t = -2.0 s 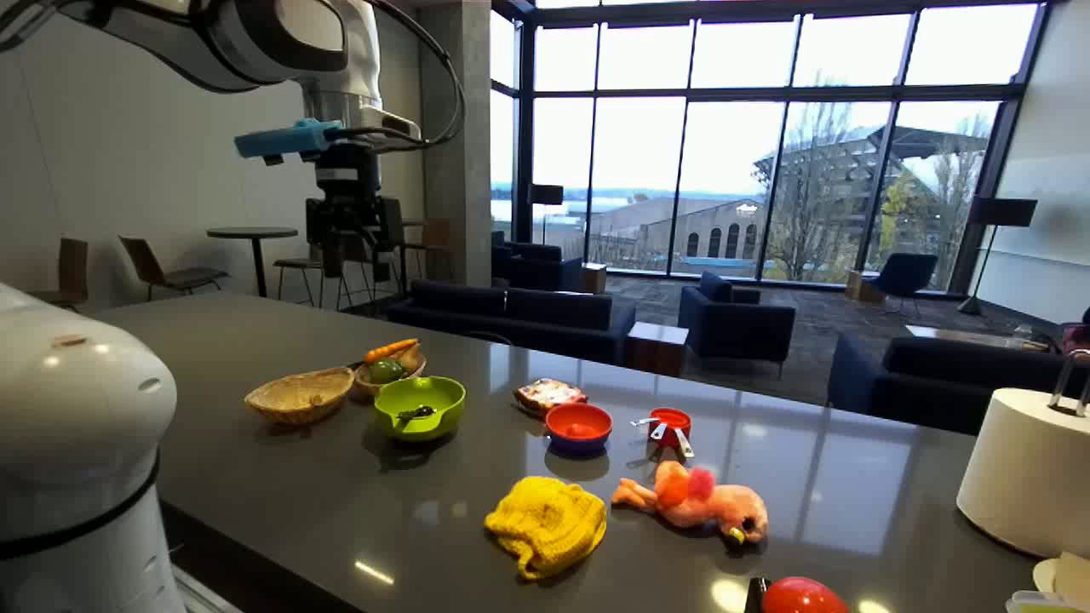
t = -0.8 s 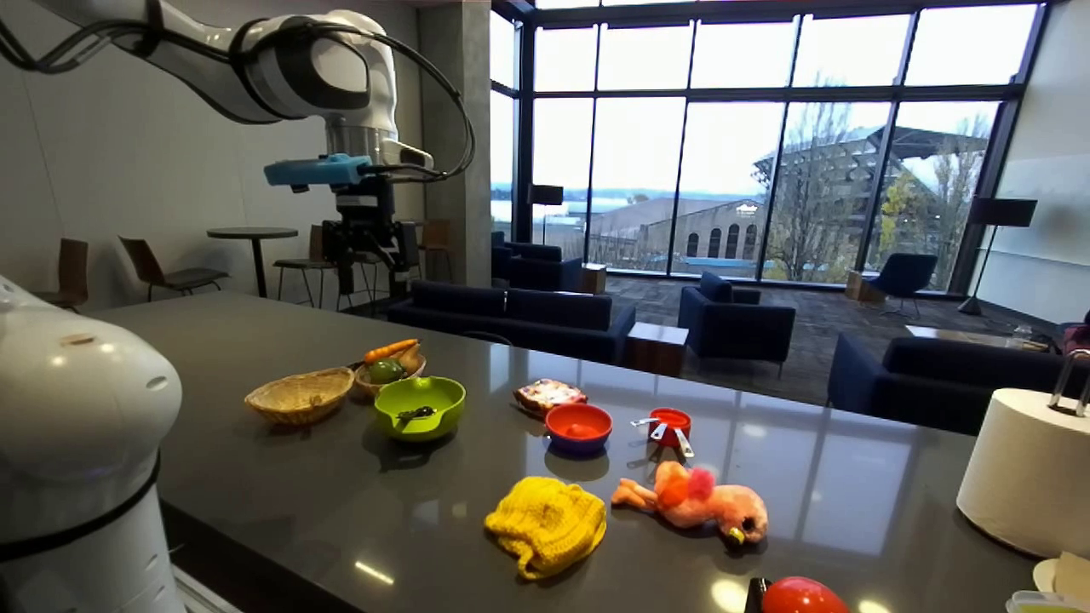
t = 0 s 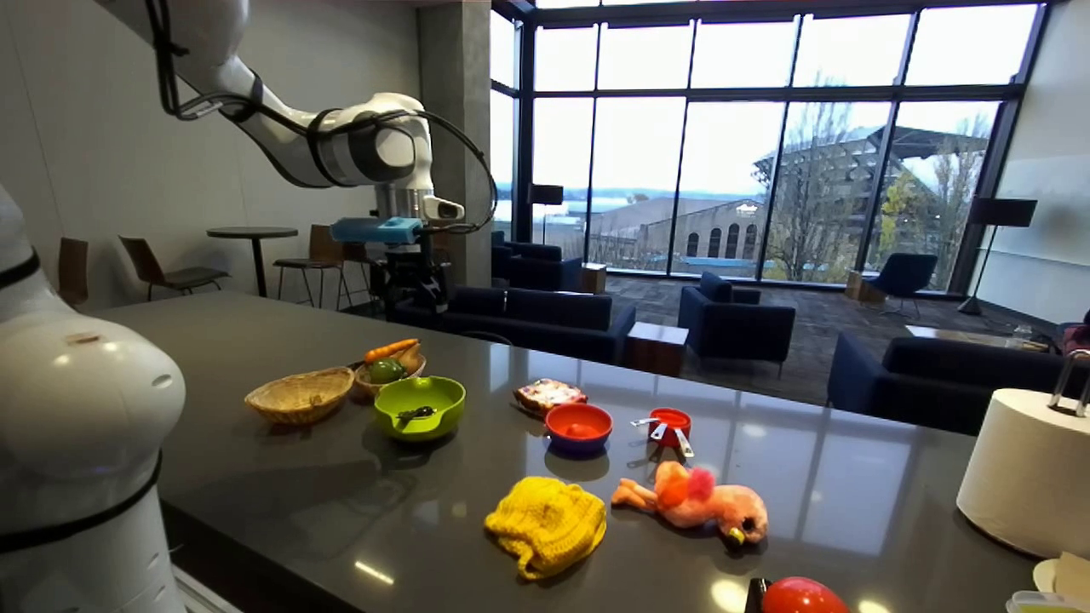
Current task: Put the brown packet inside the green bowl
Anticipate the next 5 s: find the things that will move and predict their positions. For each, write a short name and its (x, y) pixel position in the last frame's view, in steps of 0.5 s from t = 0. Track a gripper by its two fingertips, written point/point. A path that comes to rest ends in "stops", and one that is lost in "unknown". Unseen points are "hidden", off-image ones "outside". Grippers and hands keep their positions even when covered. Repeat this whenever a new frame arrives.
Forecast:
black robot gripper: (390, 318)/(436, 322) (433, 318)/(477, 322) (470, 318)/(513, 323) (496, 326)/(537, 331) (516, 339)/(554, 344) (521, 348)/(559, 355) (528, 356)/(562, 366) (530, 356)/(564, 368) (530, 357)/(564, 369) (531, 367)/(565, 379) (540, 378)/(574, 390)

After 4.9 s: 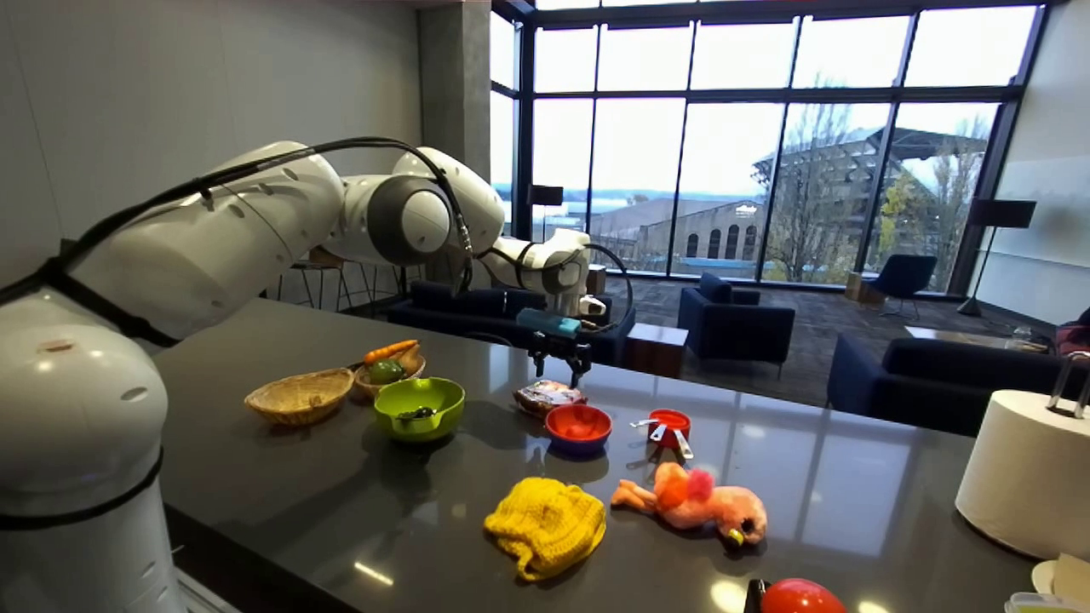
black robot gripper: (538, 376)/(572, 388) (545, 384)/(579, 396) (545, 387)/(580, 401) (543, 388)/(579, 404) (538, 389)/(573, 405) (533, 390)/(569, 405) (532, 390)/(569, 405) (531, 390)/(569, 405) (535, 395)/(576, 410) (533, 403)/(576, 415) (543, 404)/(564, 410)

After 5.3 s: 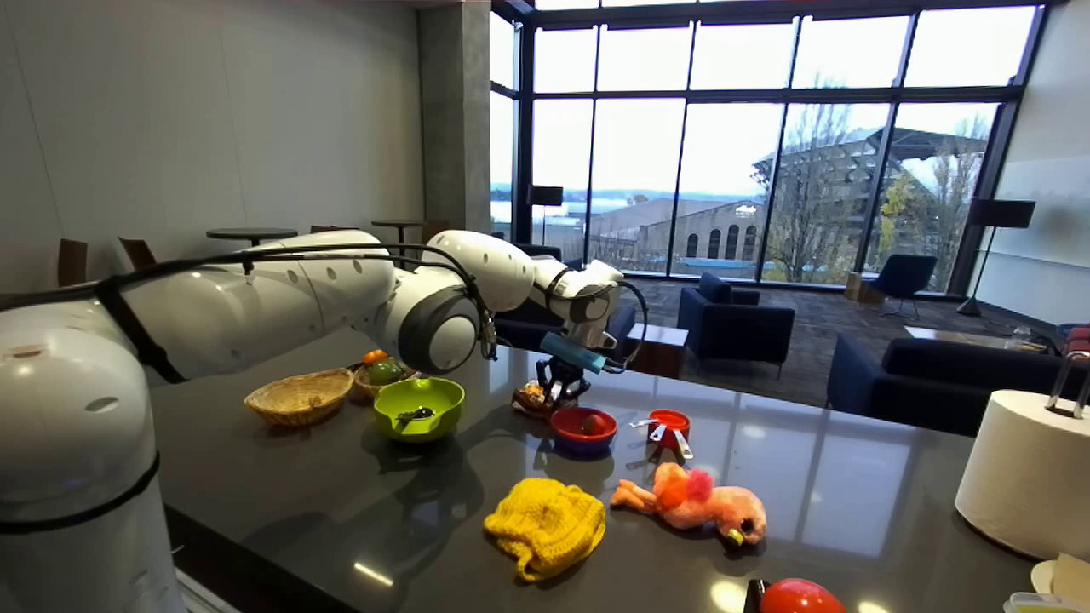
brown snack packet: (543, 400) (536, 397) (531, 380) (526, 370) (520, 361) (513, 356) (502, 347) (488, 340) (472, 336) (456, 331) (451, 326)
black robot gripper: (548, 404)/(557, 407) (543, 395)/(551, 399) (536, 375)/(545, 378) (531, 364)/(539, 366) (525, 354)/(531, 356) (513, 348)/(519, 350) (502, 338)/(508, 340) (488, 329)/(495, 331) (472, 323)/(479, 324) (456, 316)/(463, 318) (450, 310)/(457, 312)

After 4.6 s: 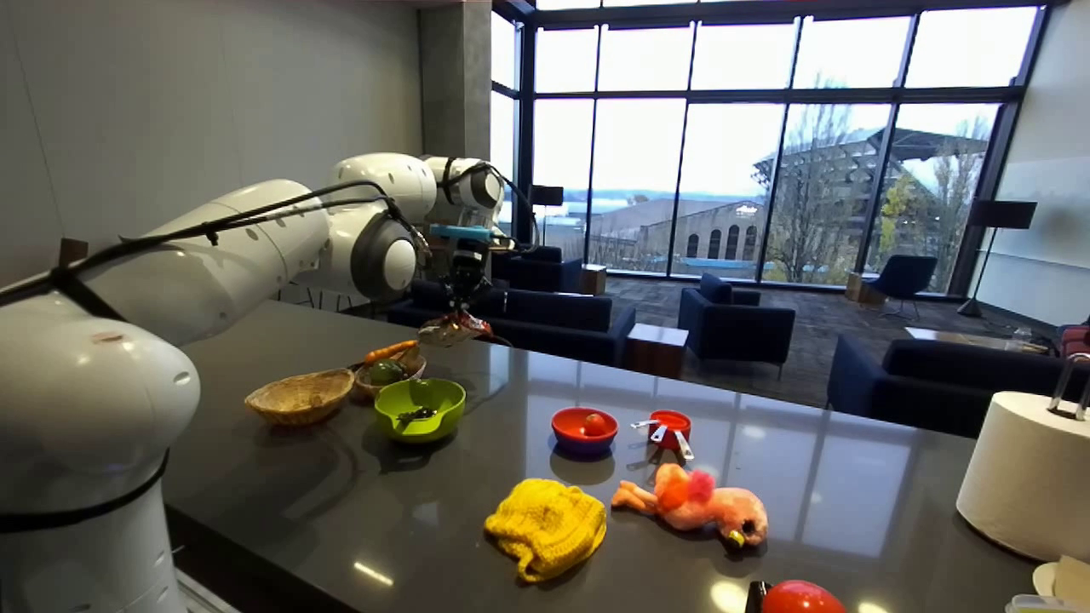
brown snack packet: (453, 330) (450, 325) (437, 325) (413, 324) (392, 326) (393, 329) (417, 342) (422, 354) (427, 375) (439, 414) (439, 416)
black robot gripper: (453, 315)/(460, 317) (449, 309)/(456, 310) (438, 303)/(445, 306) (419, 299)/(426, 302) (404, 299)/(410, 303) (402, 301)/(409, 305) (417, 313)/(424, 317) (423, 324)/(429, 328) (424, 333)/(436, 338) (417, 335)/(446, 343) (419, 327)/(456, 336)

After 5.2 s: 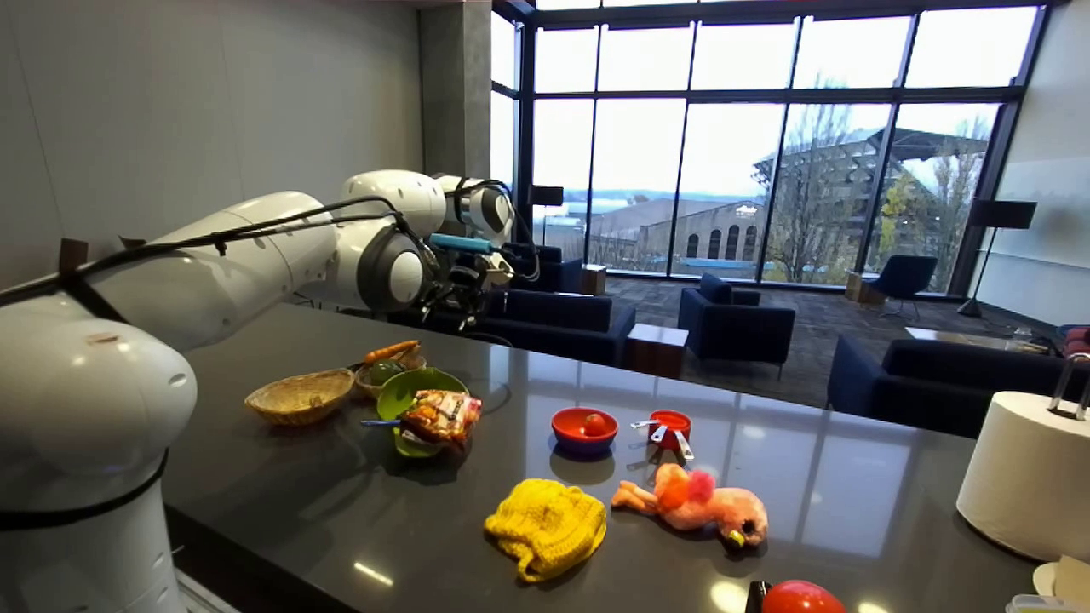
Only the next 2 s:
black robot gripper: (419, 324)/(460, 334) (433, 317)/(477, 329) (442, 324)/(484, 334) (449, 329)/(492, 337) (468, 329)/(508, 335)

